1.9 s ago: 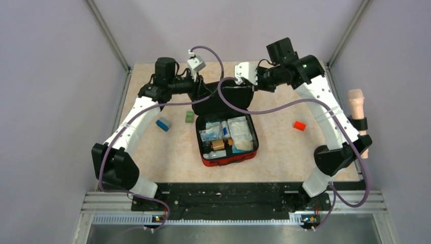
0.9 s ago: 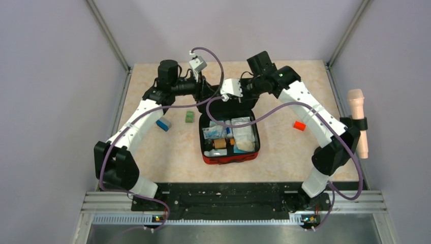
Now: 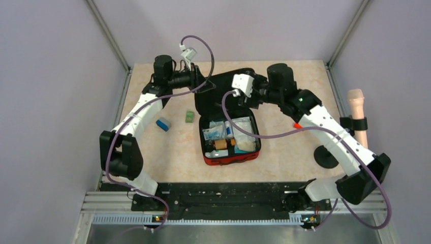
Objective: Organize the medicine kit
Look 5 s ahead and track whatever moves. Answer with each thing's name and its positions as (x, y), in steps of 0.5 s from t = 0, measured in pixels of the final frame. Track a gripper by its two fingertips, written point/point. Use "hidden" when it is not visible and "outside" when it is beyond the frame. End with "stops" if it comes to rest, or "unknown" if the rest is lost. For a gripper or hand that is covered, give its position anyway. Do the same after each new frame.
robot's left gripper: (214, 84)/(216, 85) (215, 83)/(217, 85) (215, 88)/(217, 90) (215, 89)/(217, 92) (217, 89)/(218, 91) (218, 87)/(219, 89) (218, 85)/(219, 87) (203, 71)/(218, 81) (160, 84)/(177, 80) (173, 117)/(187, 113) (183, 111)/(193, 109)
robot's right gripper: (242, 98)/(245, 82) (246, 82)/(255, 65) (241, 86)/(246, 70) (239, 83)/(240, 77) (240, 84)/(240, 83) (241, 84)/(241, 83) (240, 81)/(241, 81) stops

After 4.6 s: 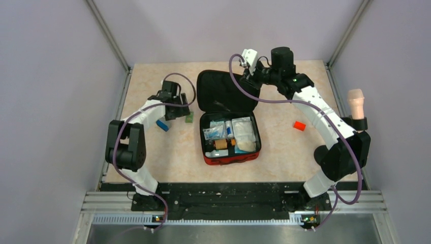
small green box: (189, 117) (189, 117) (189, 117) (184, 117) (175, 88) (204, 72) (225, 77) (229, 79) (230, 83) (230, 85) (226, 89)
robot's left gripper: (176, 118)/(188, 114) (184, 111)/(194, 109) (187, 114)/(195, 113) (185, 114)/(190, 113) (172, 82)/(177, 81) (198, 58)/(203, 60) (226, 66)/(230, 68) (228, 67)/(232, 70) (230, 72)/(234, 76) (224, 80)/(233, 88) (207, 62)/(225, 75)

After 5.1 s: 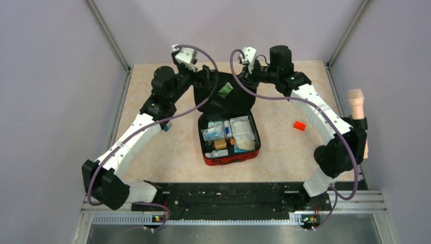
red first aid case: (227, 118) (226, 124) (225, 123) (228, 121) (230, 129) (231, 135) (231, 135) (229, 133) (224, 125) (219, 117) (218, 117)
small green box: (225, 90) (232, 102) (230, 102) (235, 107) hidden hidden hidden hidden hidden hidden hidden
robot's left gripper: (197, 61)/(216, 69) (210, 83)/(218, 91) (212, 85)/(213, 86) (217, 83)/(218, 85) (211, 87)/(219, 92) (207, 80)/(216, 85) (196, 116)/(204, 116) (200, 124)/(205, 124) (203, 124)/(203, 124) (200, 86)/(206, 88) (186, 98)/(198, 98)
robot's right gripper: (236, 79)/(236, 78) (235, 87)/(235, 86) (232, 85)/(233, 80) (235, 92)/(237, 80) (241, 111)/(244, 96) (246, 115)/(248, 102) (250, 113)/(256, 107) (256, 121)/(260, 119) (257, 122)/(257, 121) (250, 129)/(253, 127) (257, 109)/(258, 102)

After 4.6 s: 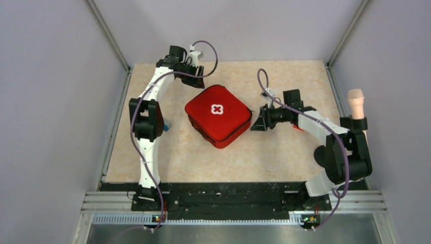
robot's left gripper: (196, 85)/(204, 87) (188, 101)/(199, 100) (190, 109)/(201, 108) (187, 95)/(198, 96) (179, 98)/(192, 97) (177, 100)/(191, 99) (177, 99)/(191, 98) (178, 101)/(191, 99) (179, 102)/(192, 100) stops
robot's right gripper: (251, 128)/(254, 126) (256, 107)/(257, 100) (256, 113)/(256, 108) (253, 124)/(253, 119) (256, 117)/(256, 111) (243, 109)/(244, 105) (243, 114)/(245, 110) (247, 110)/(247, 110) (254, 113)/(254, 112) (246, 113)/(247, 111) (246, 114)/(246, 113)

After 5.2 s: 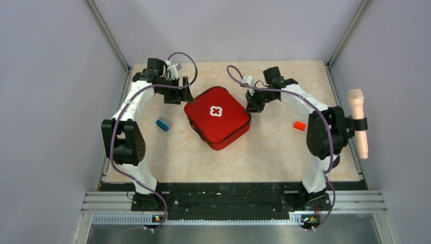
robot's left gripper: (181, 103)/(194, 102) (181, 105)/(194, 103) (181, 106)/(194, 105) (182, 107)/(195, 105) (182, 106)/(195, 106) (181, 106)/(195, 106) (181, 106)/(195, 106) (181, 97)/(195, 98) (182, 99)/(195, 100) (179, 101)/(193, 101) (184, 94)/(197, 92)
robot's right gripper: (245, 112)/(245, 112) (250, 111)/(250, 111) (256, 120)/(257, 120) (248, 113)/(251, 107) (244, 110)/(246, 108) (254, 106)/(254, 105) (258, 115)/(261, 109) (255, 116)/(253, 109) (250, 121)/(249, 118) (251, 118)/(251, 118) (254, 104)/(255, 103)

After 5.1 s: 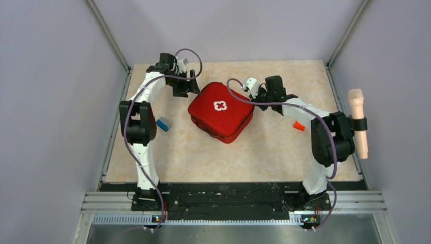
red first aid case: (221, 113) (221, 116) (213, 121) (212, 122) (211, 123) (213, 126) (214, 128) (214, 131) (210, 132) (211, 134) (211, 135)
robot's left gripper: (188, 96)/(200, 93) (197, 115)/(198, 115) (178, 107)/(187, 107) (203, 92)/(209, 92) (218, 99)/(220, 99) (218, 103)/(218, 103) (217, 104)/(217, 104) (216, 107)/(216, 107) (210, 106)/(210, 106) (213, 110)/(213, 110) (212, 110)/(213, 110)
robot's right gripper: (256, 102)/(256, 102) (252, 95)/(252, 94) (236, 98)/(236, 97) (234, 97)/(234, 97) (233, 99)/(234, 99) (232, 99)/(232, 98) (235, 99)/(235, 98) (248, 104)/(248, 104) (250, 115)/(252, 111) (234, 111)/(238, 104) (229, 107)/(232, 103)

